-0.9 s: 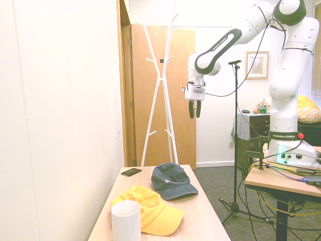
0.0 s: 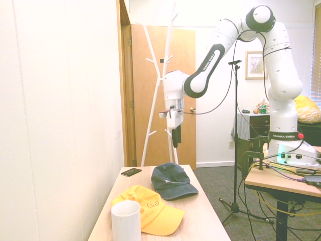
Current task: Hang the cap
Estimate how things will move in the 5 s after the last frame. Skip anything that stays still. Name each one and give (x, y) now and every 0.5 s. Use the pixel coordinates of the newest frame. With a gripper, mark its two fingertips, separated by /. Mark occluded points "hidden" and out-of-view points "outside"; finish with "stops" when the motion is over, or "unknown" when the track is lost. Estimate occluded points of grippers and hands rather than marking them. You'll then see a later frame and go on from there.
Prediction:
dark blue baseball cap: (174, 182) (174, 182) (174, 182) (174, 182) (173, 171) (169, 135) (165, 99) (165, 67) (167, 65) (169, 74) (170, 76)
robot gripper: (176, 147)/(180, 143) (173, 162)/(175, 156) (172, 172)/(173, 166) (173, 171)/(173, 168) (172, 159)/(172, 157) (169, 121)/(169, 120) (165, 85)/(165, 84) (165, 57)/(165, 56) (166, 55)/(167, 55) (168, 64)/(168, 63) (169, 65)/(169, 64)

